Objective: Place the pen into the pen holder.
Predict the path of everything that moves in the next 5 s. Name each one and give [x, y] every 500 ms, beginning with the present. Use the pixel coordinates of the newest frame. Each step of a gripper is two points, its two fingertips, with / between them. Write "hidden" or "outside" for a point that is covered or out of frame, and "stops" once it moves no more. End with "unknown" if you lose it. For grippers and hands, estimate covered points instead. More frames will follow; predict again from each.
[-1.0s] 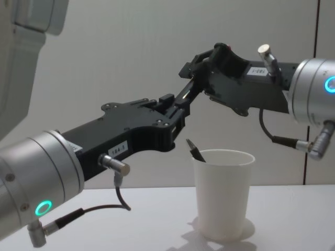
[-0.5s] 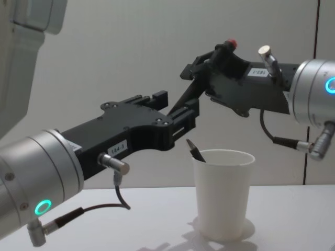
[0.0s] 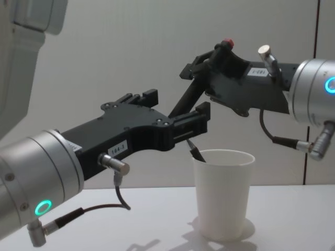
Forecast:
black marker pen with red ends: [195, 85] [198, 84] [217, 81] [239, 81] [259, 84] [274, 88] [269, 89] [256, 95] [240, 128] [222, 179] [217, 182]
right gripper: [186, 73]/[198, 77] [191, 70]/[203, 74] [212, 65]/[225, 69] [233, 65]/[246, 69] [254, 68]/[267, 72] [267, 71]/[281, 75] [260, 72]/[274, 74] [245, 76]/[260, 77] [229, 85]/[248, 84] [212, 97]/[244, 91] [203, 102]/[246, 91]

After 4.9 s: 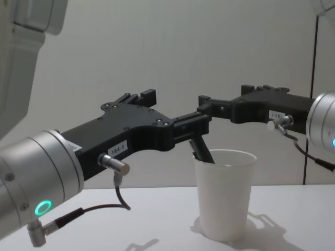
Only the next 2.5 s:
left gripper: [150, 96]/[206, 111] [150, 96]/[206, 111] [150, 96]/[206, 111] [145, 99]/[200, 114] [128, 108]/[178, 123] [117, 111]/[166, 127]
right gripper: [203, 102]/[247, 91] [202, 102]/[245, 90] [219, 83]/[265, 75] [238, 81]/[284, 75] [267, 112]/[314, 105] [290, 136]/[334, 129]

